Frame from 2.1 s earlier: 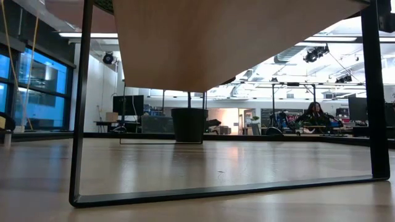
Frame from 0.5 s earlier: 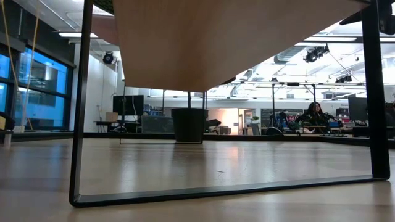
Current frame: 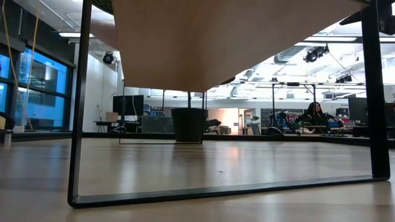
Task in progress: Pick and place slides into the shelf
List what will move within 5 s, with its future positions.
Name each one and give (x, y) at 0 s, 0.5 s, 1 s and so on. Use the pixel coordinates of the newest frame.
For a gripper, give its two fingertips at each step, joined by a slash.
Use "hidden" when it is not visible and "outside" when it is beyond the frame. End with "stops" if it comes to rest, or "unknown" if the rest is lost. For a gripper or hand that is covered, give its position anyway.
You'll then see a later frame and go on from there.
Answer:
robot's left gripper: outside outside outside/(204, 2) outside outside outside outside outside outside outside outside
robot's right gripper: (330, 24)/(332, 31) (331, 24)/(332, 31) (331, 24)/(332, 31) (331, 24)/(333, 31) (333, 24)/(334, 30) (330, 5)/(330, 13) outside outside outside outside outside

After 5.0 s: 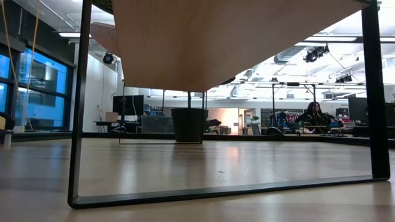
robot's left gripper: outside outside outside (108, 11)/(108, 11) (106, 15)/(106, 15) (105, 22)/(105, 22) (98, 26)/(98, 26) (96, 37)/(96, 37) stops
robot's right gripper: outside outside outside outside outside outside outside (307, 13)/(307, 13) (306, 21)/(306, 21) (294, 61)/(294, 61) (295, 71)/(295, 71)

